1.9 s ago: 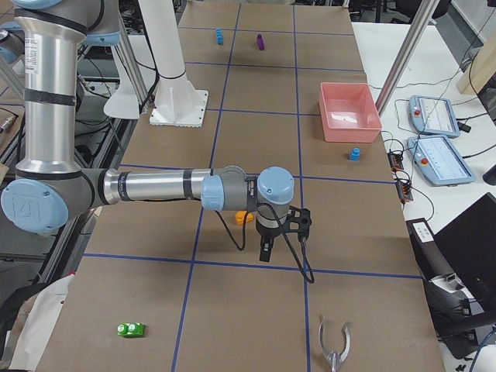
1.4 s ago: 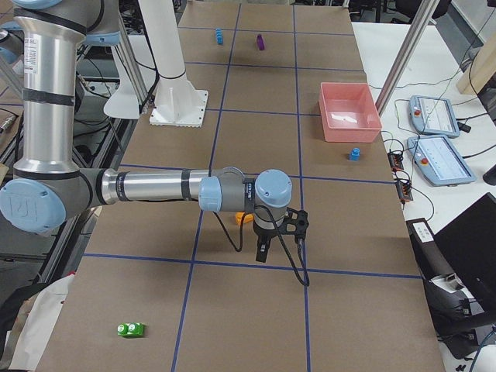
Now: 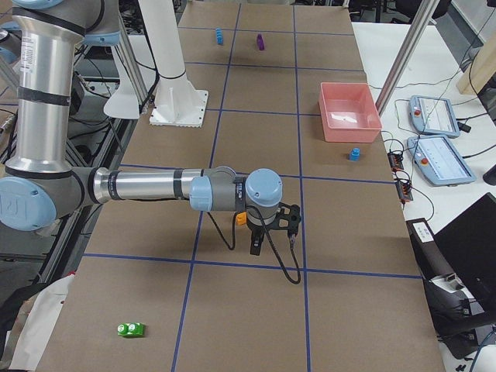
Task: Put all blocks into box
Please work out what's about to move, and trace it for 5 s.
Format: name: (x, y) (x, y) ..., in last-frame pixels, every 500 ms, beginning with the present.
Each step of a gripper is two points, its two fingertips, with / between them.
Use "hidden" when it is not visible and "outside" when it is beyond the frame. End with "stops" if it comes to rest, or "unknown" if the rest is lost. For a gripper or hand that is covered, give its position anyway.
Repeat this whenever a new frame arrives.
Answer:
green block: (131, 330) (131, 330) (131, 330) (131, 330) (131, 330) hidden hidden hidden hidden hidden (305, 160)
robot's left gripper: outside/(277, 2) outside/(278, 3) outside/(278, 2) outside/(279, 1) outside/(278, 0) outside outside (279, 1)/(276, 5) (270, 19)/(264, 23) (248, 32)/(238, 35) (234, 33)/(222, 35)
robot's right gripper: (261, 222)/(256, 249) (241, 232)/(237, 259) (196, 262)/(193, 289) (158, 291)/(153, 318) (145, 307)/(138, 334) (136, 316)/(129, 343) (132, 322)/(126, 346) (144, 319)/(141, 330) (219, 273)/(218, 284) (276, 216)/(276, 225) (303, 162)/(303, 170)

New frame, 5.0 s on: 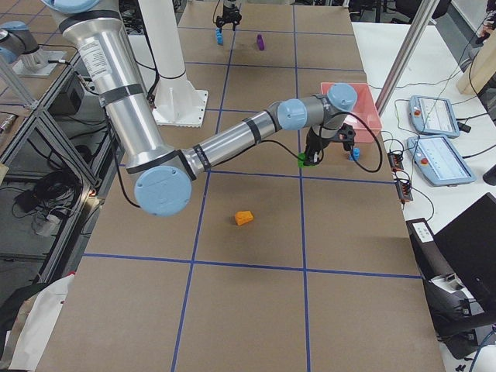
green block: (305, 160) (318, 141) (331, 122) (337, 115) (336, 116) stops
long blue block: (219, 36) (219, 36) (219, 36) (229, 35) (246, 35) (263, 34) (290, 40) (325, 52) (337, 70) (338, 86) (338, 102)
robot's left gripper: (234, 33)/(221, 35) (228, 37)/(216, 38) (225, 38)/(215, 39) (221, 39)/(217, 39) (226, 40)/(222, 40) (258, 40)/(254, 41) (293, 39)/(290, 42) (326, 53)/(327, 56) (342, 76)/(344, 79) (344, 85)/(346, 89) (342, 81)/(347, 89)
robot's right gripper: (305, 158)/(306, 166) (327, 125)/(327, 132) (333, 117)/(332, 123) (344, 108)/(343, 113) (344, 107)/(342, 112) (348, 102)/(345, 115) (353, 121)/(349, 138) (329, 162)/(327, 183) (272, 200)/(273, 223) (243, 207)/(244, 229) (237, 207)/(243, 228)

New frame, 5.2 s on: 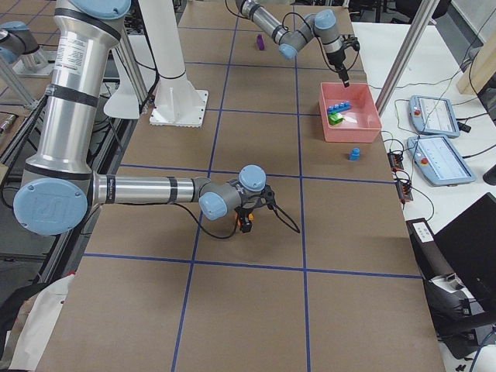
orange block: (244, 218) (244, 218) (245, 215) (275, 186) (322, 141) (336, 125) (350, 110) (348, 121) (347, 126) stops
purple block: (260, 42) (260, 42) (260, 42) (260, 42) (260, 42) (260, 42) (260, 42) (260, 42) (265, 42) (273, 41) (280, 40)
robot's left gripper: (343, 79)/(348, 87) (337, 67)/(339, 76) (312, 52)/(308, 61) (290, 37)/(280, 45) (280, 31)/(269, 37) (276, 30)/(264, 35) (270, 36)/(257, 38) (265, 41)/(253, 43) (266, 42)/(253, 44) (263, 44)/(257, 45) (277, 43)/(272, 45)
robot's right gripper: (237, 208)/(243, 229) (238, 208)/(244, 227) (239, 214)/(241, 222) (261, 192)/(263, 200) (323, 135)/(323, 141) (345, 112)/(344, 117) (345, 107)/(344, 113) (352, 98)/(349, 113) (360, 102)/(357, 118) (361, 117)/(359, 133) (359, 134)/(358, 150)

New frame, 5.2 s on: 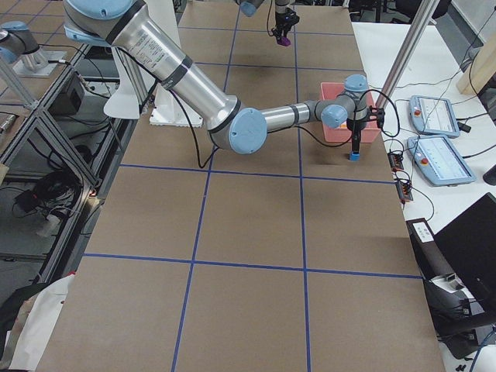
purple block: (283, 40) (297, 43) (311, 49) (324, 56) (336, 65) (337, 84) (336, 94) (334, 97) (332, 100) stops
small blue block: (354, 154) (354, 154) (354, 154) (354, 154) (356, 153) (366, 145) (364, 135) (351, 122) (339, 110) stops
robot's left gripper: (285, 41)/(280, 44) (299, 43)/(295, 46) (304, 46)/(301, 49) (323, 54)/(321, 58) (339, 63)/(338, 67) (346, 76)/(345, 80) (344, 76)/(342, 84) (336, 57)/(332, 66) (326, 33)/(321, 42) (310, 22)/(304, 30) (301, 8)/(298, 14)
robot's right gripper: (357, 139)/(356, 153) (352, 145)/(352, 159) (353, 146)/(353, 159) (354, 148)/(355, 158) (353, 152)/(354, 161) (362, 151)/(362, 156) (372, 123)/(373, 128) (356, 104)/(356, 110) (337, 102)/(336, 114) (325, 114)/(323, 129) (309, 165)/(311, 186)

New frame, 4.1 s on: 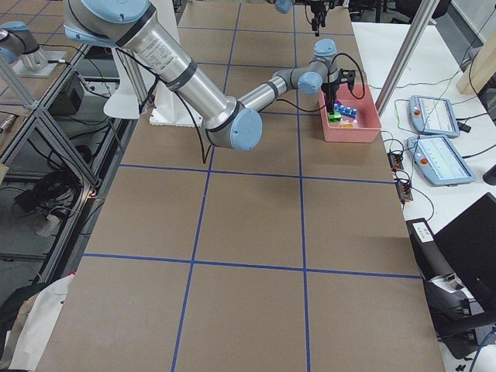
robot's left gripper: (323, 30)/(318, 38) (307, 20)/(302, 27) (301, 6)/(298, 12) outside/(295, 5) outside/(285, 5) outside/(286, 3) outside/(283, 2) outside/(278, 0) stops
robot's right gripper: (334, 101)/(333, 115) (322, 121)/(322, 137) (305, 175)/(308, 196) (293, 203)/(295, 227) (289, 207)/(290, 231) (286, 217)/(286, 241) (288, 214)/(288, 238) (285, 212)/(285, 236) stops

